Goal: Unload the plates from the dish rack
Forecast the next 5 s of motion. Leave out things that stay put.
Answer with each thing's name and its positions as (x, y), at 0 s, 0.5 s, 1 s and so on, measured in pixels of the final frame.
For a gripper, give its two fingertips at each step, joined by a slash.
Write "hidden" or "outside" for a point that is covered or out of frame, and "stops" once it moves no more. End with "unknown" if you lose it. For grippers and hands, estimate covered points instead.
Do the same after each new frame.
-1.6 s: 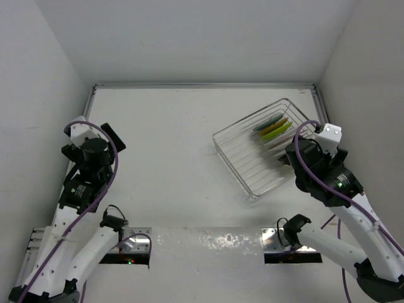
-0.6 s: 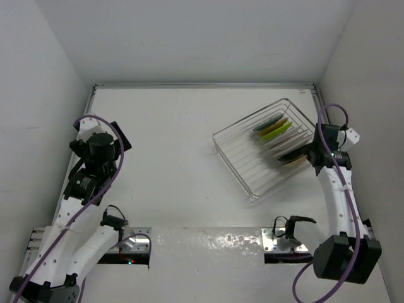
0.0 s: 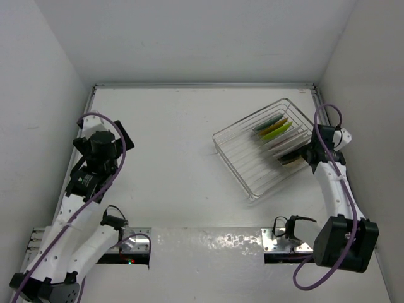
cream floral plate: (298, 158) (307, 145) (317, 133) (298, 103) (221, 108) (208, 110) (186, 113) (149, 121) stops
robot's left gripper: (98, 145)/(123, 134) (98, 145)/(124, 134) (102, 144)/(128, 134) (149, 113)/(168, 108) (184, 114)/(194, 110) (183, 114)/(192, 110) (171, 111)/(172, 110) (140, 124)/(141, 123) (129, 147)/(141, 130) (123, 133)/(145, 123) (119, 144)/(143, 137)
robot's right gripper: (306, 153)/(312, 159) (311, 155)/(312, 156) (329, 141)/(330, 142) (315, 96)/(316, 96) (233, 100)/(234, 100) (222, 102)/(222, 102) (220, 109)/(238, 114) (270, 115)/(293, 122) (305, 138)/(321, 149) (306, 144)/(312, 151) (305, 144)/(310, 150)

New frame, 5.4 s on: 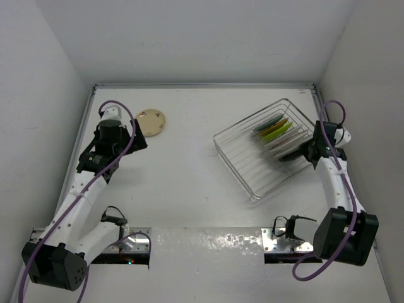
black plate: (296, 153) (301, 152) (291, 129) (238, 104) (213, 111) (168, 105) (145, 120) (150, 121) stops
robot's left gripper: (119, 144)/(143, 138) (118, 144)/(143, 138) (132, 134)/(154, 128) (189, 117)/(200, 114) (198, 109)/(200, 108) (150, 111)/(151, 110) (132, 124)/(135, 119) (132, 133)/(145, 117) (146, 121)/(167, 113) (136, 145)/(159, 142) (136, 145)/(159, 142)
robot's right gripper: (304, 150)/(306, 152) (312, 148)/(313, 150) (330, 130)/(331, 130) (257, 102)/(257, 102) (232, 106)/(232, 106) (251, 113)/(272, 122) (270, 123)/(293, 131) (277, 128)/(300, 136) (276, 114)/(283, 118) (273, 118)/(279, 121) (275, 121)/(277, 122)

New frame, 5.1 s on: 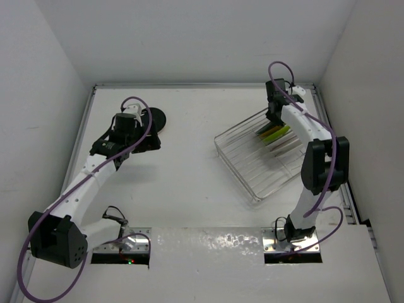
blue patterned plate: (269, 125) (270, 115) (250, 104) (210, 109) (176, 104) (149, 110) (149, 122) stops
robot's left gripper: (136, 145)/(159, 142) (140, 131)/(163, 127) (173, 106)/(188, 102) (190, 107)/(194, 105) (169, 105)/(170, 105) (130, 114)/(131, 113) (133, 134)/(146, 118) (138, 105)/(159, 96) (134, 140)/(156, 135) stops
robot's right gripper: (276, 120)/(277, 121) (283, 112)/(285, 113) (266, 96)/(267, 96) (224, 103)/(225, 103) (230, 104)/(249, 108) (258, 114)/(283, 118) (254, 115)/(278, 118) (273, 112)/(288, 117) (272, 119)/(284, 124) (273, 121)/(282, 125) (279, 125)/(281, 126)

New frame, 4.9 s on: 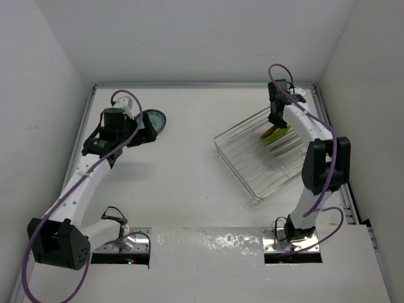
yellow patterned plate: (274, 128) (277, 126) (254, 106) (210, 103) (186, 106) (146, 116) (149, 121) stops
lime green plate: (277, 133) (278, 134) (276, 134) (276, 134) (276, 134) (276, 134) (276, 134) (276, 134) (277, 133) (281, 129) (267, 115)
robot's left gripper: (134, 137)/(156, 133) (137, 131)/(159, 127) (170, 108)/(183, 103) (192, 105)/(196, 103) (164, 103)/(164, 102) (136, 122)/(139, 118) (133, 127)/(148, 112) (135, 124)/(157, 117) (131, 144)/(153, 139) (130, 143)/(153, 139) (150, 116)/(169, 111)
robot's right gripper: (277, 124)/(280, 126) (284, 119)/(285, 121) (268, 98)/(268, 99) (226, 99)/(226, 99) (230, 106)/(250, 112) (249, 114)/(271, 119) (256, 117)/(280, 121) (273, 121)/(289, 126) (275, 129)/(282, 132) (283, 125)/(285, 126) (284, 99)/(285, 100)

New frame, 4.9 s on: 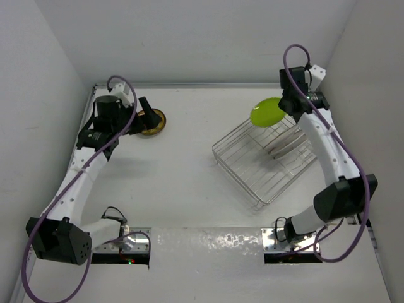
lime green plate: (269, 112) (261, 127) (261, 127) (262, 126) (262, 127) (262, 127) (259, 130) (259, 131) (258, 133) (258, 132) (256, 130)
robot's left gripper: (141, 123)/(161, 118) (179, 118)/(193, 113) (168, 122)/(185, 118) (164, 139)/(181, 139) (166, 148)/(183, 149) stops
robot's right gripper: (291, 106)/(292, 106) (248, 105)/(249, 105) (254, 115)/(275, 123) (266, 104)/(287, 104) (271, 109)/(284, 111) (265, 115)/(274, 116) (266, 118)/(269, 119) (267, 120)/(267, 120) (266, 121)/(267, 122) stops

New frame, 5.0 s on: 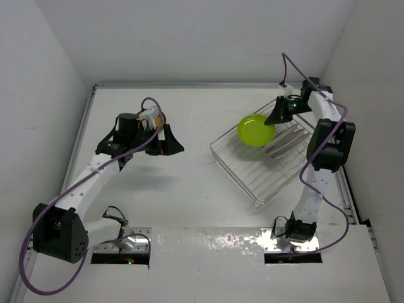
lime green plate: (256, 130) (250, 95) (204, 109) (184, 108) (143, 109) (147, 116) (150, 121) stops
white plate with dark line pattern: (290, 146) (290, 146) (290, 146) (290, 146) (290, 146) (290, 146) (290, 146) (290, 146) (291, 146) (295, 144) (315, 110)
robot's left gripper: (167, 148)/(183, 149) (172, 122)/(188, 122) (175, 103)/(187, 100) (173, 105)/(174, 105) (127, 112)/(127, 111) (128, 126)/(143, 112) (148, 119)/(172, 116) (138, 154)/(162, 153) (139, 151)/(163, 151) (139, 151)/(163, 151) (158, 134)/(180, 133)
robot's right gripper: (265, 123)/(265, 123) (263, 89)/(263, 89) (214, 105)/(214, 105) (218, 113)/(236, 118) (253, 125)/(276, 126) (254, 131)/(278, 132) (294, 129)/(314, 137) (302, 136)/(310, 142) (303, 140)/(305, 142) (310, 138)/(311, 139) (337, 111)/(337, 111)

